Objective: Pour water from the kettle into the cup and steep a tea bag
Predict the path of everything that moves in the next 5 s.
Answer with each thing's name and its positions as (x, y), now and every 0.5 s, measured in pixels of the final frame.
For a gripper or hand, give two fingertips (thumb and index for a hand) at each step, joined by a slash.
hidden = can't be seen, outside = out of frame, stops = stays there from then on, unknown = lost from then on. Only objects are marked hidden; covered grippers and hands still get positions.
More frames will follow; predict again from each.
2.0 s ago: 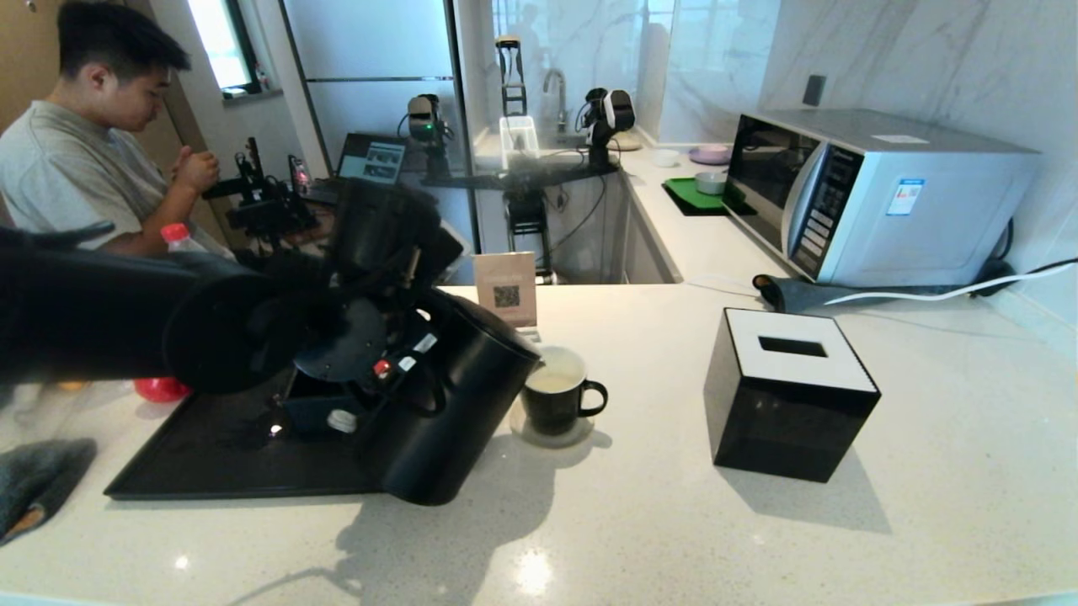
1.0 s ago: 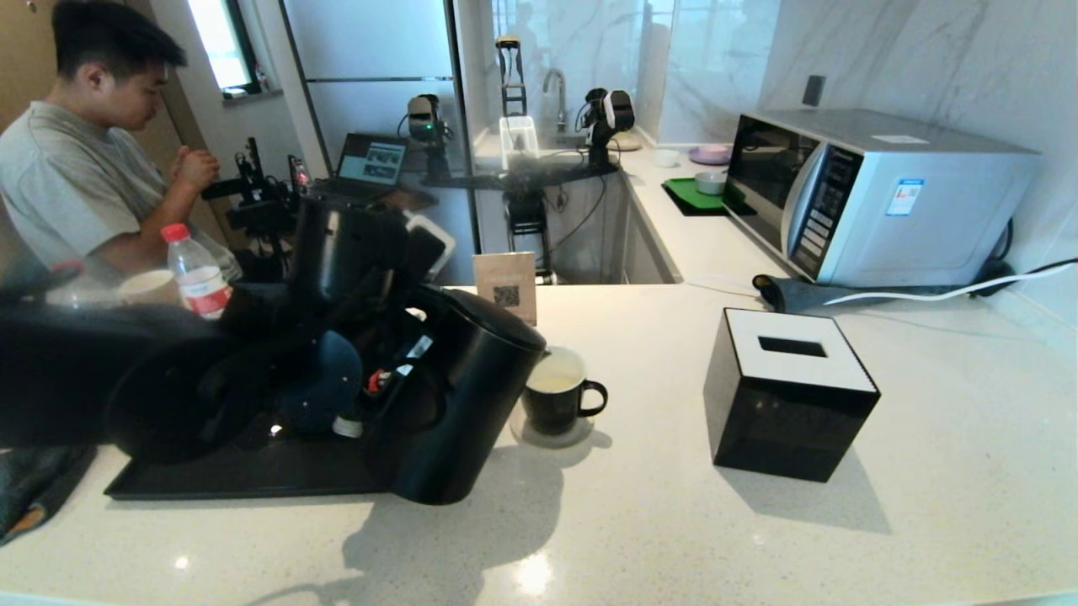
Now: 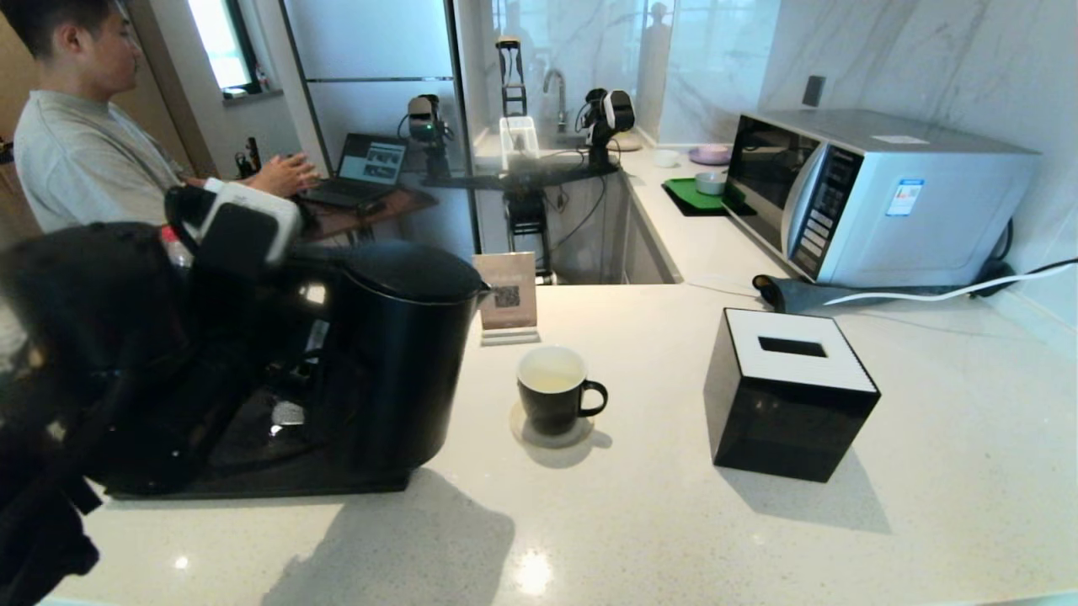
black kettle: (374, 357) (273, 349) (178, 343) (120, 351) (83, 360) (105, 373) (149, 369) (182, 372) (188, 370) stops
hand on the right: (300, 160)/(315, 168) (301, 164)/(313, 169) (302, 164)/(312, 167) (306, 141)/(317, 143) (313, 123)/(325, 125) (329, 117)/(344, 121) (338, 109)/(354, 115) (349, 109)/(364, 116) (355, 109)/(371, 115) (361, 109)/(376, 114) (364, 110)/(379, 114)
robot's left gripper: (271, 266)/(299, 274) (162, 254)/(195, 258) (9, 286)/(46, 283) outside outside outside (33, 339)/(60, 334) (77, 344)/(102, 340) (89, 342)/(113, 338) (94, 349)/(118, 344) (98, 354)/(121, 349)

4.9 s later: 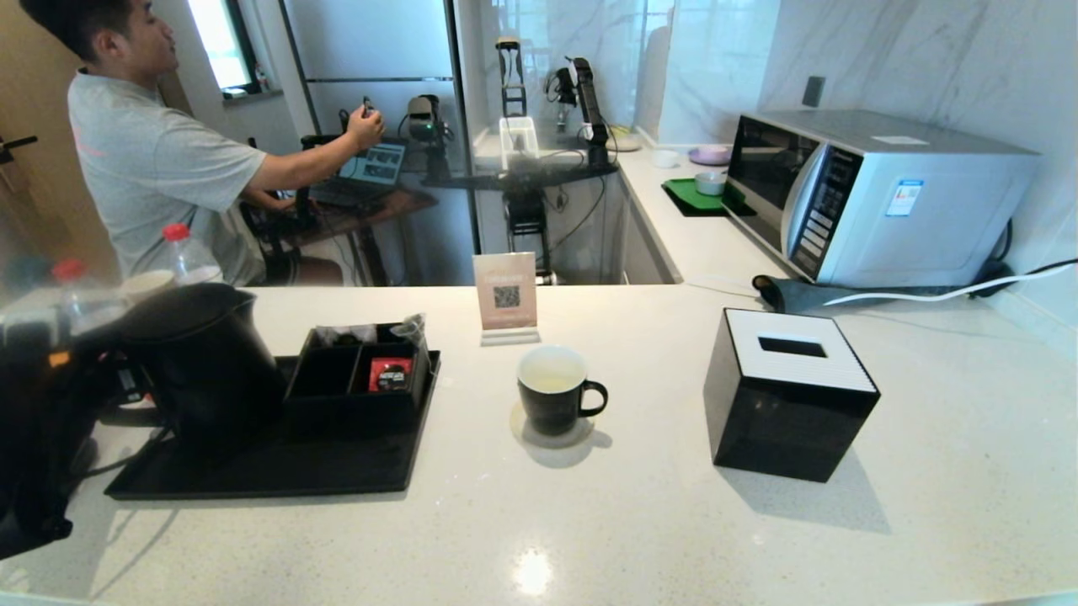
hand on the right: (364, 109)/(379, 114) (365, 111)/(381, 114) (356, 111)/(372, 116) (347, 111)/(362, 118) (337, 111)/(352, 120) (331, 134)/(348, 136) (329, 150)/(348, 149) (336, 156)/(354, 155) (342, 161)/(359, 160) stops
robot's left gripper: (97, 354)/(120, 349) (79, 361)/(140, 349) (66, 376)/(150, 358) (47, 395)/(145, 373) (19, 427)/(131, 400) (18, 455)/(97, 435) (35, 428)/(38, 428) (72, 360)/(75, 360) (176, 262)/(179, 263) (297, 249)/(300, 250) (343, 290)/(345, 290)

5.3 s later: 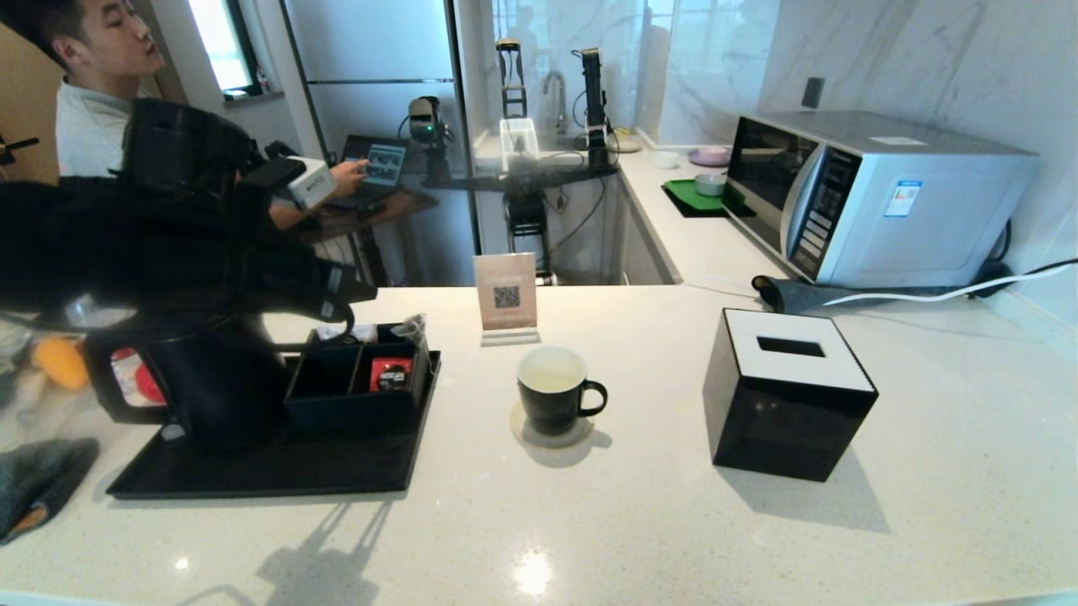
hand on the right: (350, 163)/(366, 163) (352, 165)/(367, 165) (349, 164)/(365, 165) (342, 159)/(359, 162) (334, 149)/(353, 154) (330, 141)/(349, 146) (328, 133)/(346, 139) (326, 125)/(342, 131) (326, 122)/(341, 126) (331, 119)/(348, 124) (337, 117)/(354, 123)
robot's left gripper: (347, 286)/(375, 293) (369, 300)/(422, 318) (381, 298)/(438, 323) (401, 296)/(457, 324) (407, 293)/(462, 322) (404, 295)/(459, 324) (399, 295)/(454, 325) (393, 297)/(448, 326) (396, 297)/(448, 324) (418, 310)/(426, 314) (421, 309)/(422, 309)

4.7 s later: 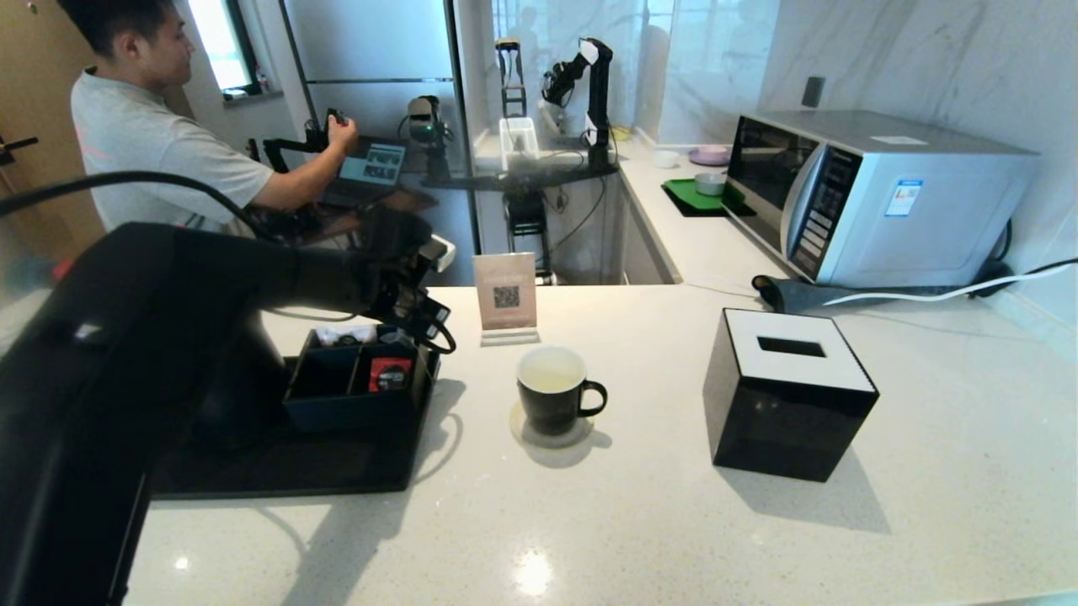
tea bag with string: (409, 330) (405, 313) (400, 297) (395, 282) (393, 274) (406, 273) (418, 273) (439, 273) (462, 279) (471, 283) (492, 283)
robot's left gripper: (421, 312)/(423, 313) (419, 302)/(421, 303) (418, 287)/(420, 287) (424, 269)/(425, 269) (431, 251)/(433, 252) (458, 247)/(460, 248) (476, 241)/(477, 242) (489, 236)/(491, 237) (516, 238)/(518, 239) (517, 239)/(518, 241) (542, 228)/(544, 229)
robot's right gripper: outside outside outside outside outside outside outside outside outside (979, 349)/(980, 348) (811, 356)/(812, 354)

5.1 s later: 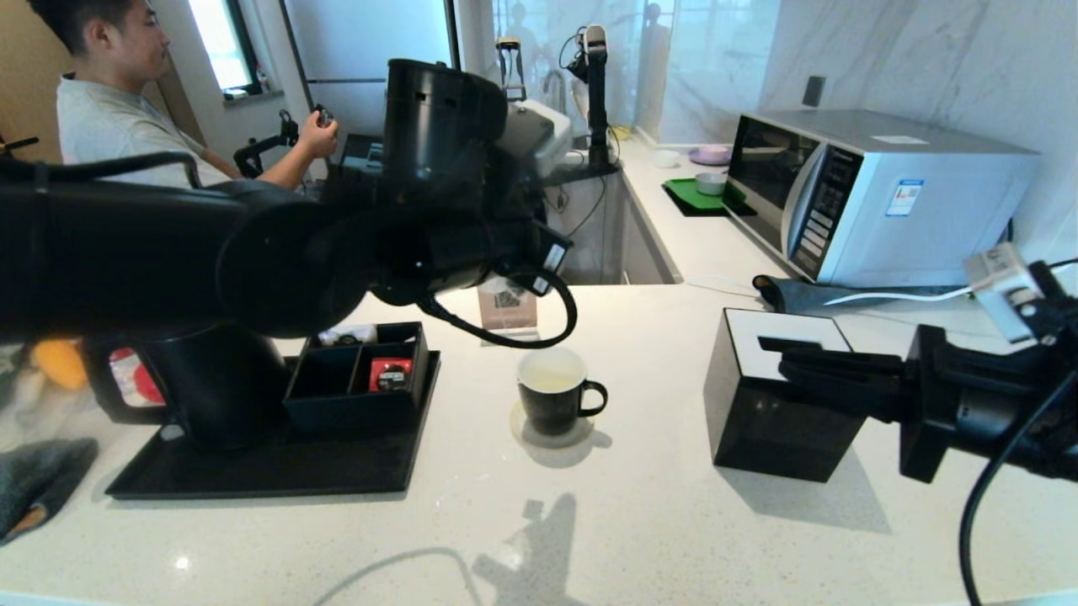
tea bag with string: (499, 283) (503, 274) (508, 265) (520, 261) (533, 257) (540, 252) stops
hand on the right: (318, 114)/(334, 123) (316, 128)/(330, 135) (313, 143)/(327, 147) (315, 147)/(330, 150) (322, 149)/(336, 151) (326, 152)/(339, 154) (329, 153)/(341, 155) (328, 150)/(341, 152) (328, 138)/(342, 141) (337, 125)/(351, 128) (352, 113)/(367, 113)
robot's left gripper: (544, 230)/(546, 231) (546, 226)/(548, 227) (550, 204)/(552, 205) (564, 201)/(566, 202) (582, 203)/(584, 204) (592, 189)/(594, 190) stops
robot's right gripper: (777, 363)/(781, 355) (673, 367)/(693, 330) (598, 379)/(627, 330) (550, 388)/(582, 337) (531, 383)/(564, 331) (513, 387)/(545, 334) (503, 392)/(536, 339) (498, 384)/(527, 339) (510, 364)/(514, 358) (511, 363)/(512, 362) (521, 352)/(522, 350)

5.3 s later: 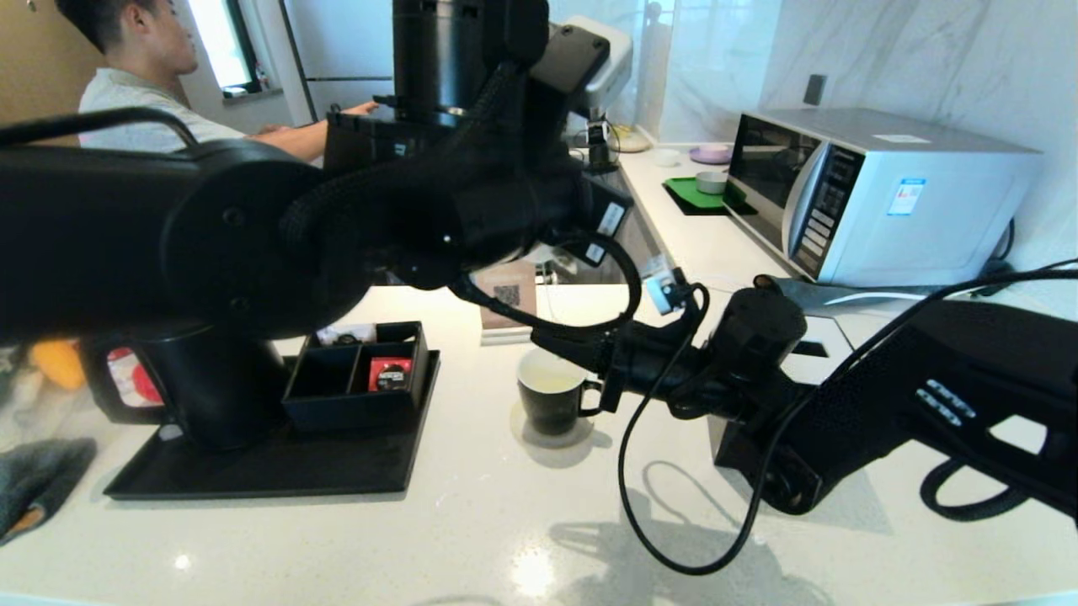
tea bag with string: (544, 251) (543, 295) (542, 324) (544, 328) (547, 332) (554, 343) (569, 364) (578, 373) (583, 374) (592, 357) (598, 347)
hand on the right: (360, 106)/(376, 104) (368, 121)/(382, 120) (373, 127)/(387, 127) (377, 124)/(392, 125) (382, 127)/(398, 129) (385, 134)/(402, 135) (388, 139)/(404, 140) (390, 142)/(406, 142) stops
hand on the left: (275, 130)/(291, 131) (295, 143)/(310, 143) (307, 151)/(322, 150) (305, 151)/(320, 150) outside outside outside outside outside outside outside
robot's left gripper: (594, 186)/(597, 187) (608, 214)/(610, 216) (590, 251)/(593, 252) (585, 256)/(588, 257) (580, 261)/(583, 262) (572, 268)/(575, 269) (572, 278)/(574, 279) (536, 279)/(590, 303) (481, 286)/(547, 305) (461, 302)/(463, 303) (369, 355)/(371, 356)
robot's right gripper: (534, 328)/(535, 327) (555, 307)/(556, 306) (558, 273)/(559, 273) (560, 258)/(561, 257) (562, 248)/(563, 247) (561, 262)/(562, 261) (558, 270)/(559, 269) (558, 272)/(559, 271) (566, 262)/(567, 261) (568, 241)/(569, 240) (567, 226)/(567, 225)

